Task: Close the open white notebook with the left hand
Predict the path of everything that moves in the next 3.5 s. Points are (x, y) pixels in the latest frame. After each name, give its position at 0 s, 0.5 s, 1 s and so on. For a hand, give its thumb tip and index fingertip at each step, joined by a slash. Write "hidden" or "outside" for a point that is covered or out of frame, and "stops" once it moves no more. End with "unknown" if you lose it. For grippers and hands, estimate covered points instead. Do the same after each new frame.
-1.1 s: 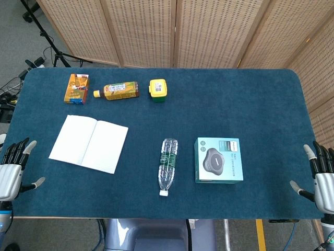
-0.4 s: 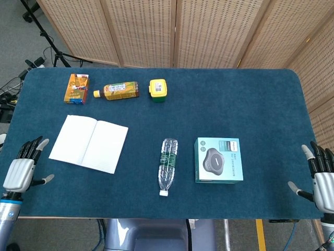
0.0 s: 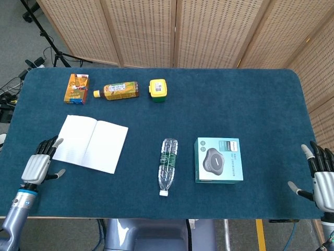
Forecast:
white notebook: (89, 143) (89, 143) (89, 143) (91, 141) (95, 139) (102, 142) (105, 145) (105, 145)
left robot hand: (65, 170)/(63, 139) (66, 166)/(65, 137) (67, 163)/(67, 134) (66, 157)/(68, 133) (70, 153)/(77, 136) (78, 156)/(92, 143) (81, 165)/(88, 145) (74, 169)/(67, 137)

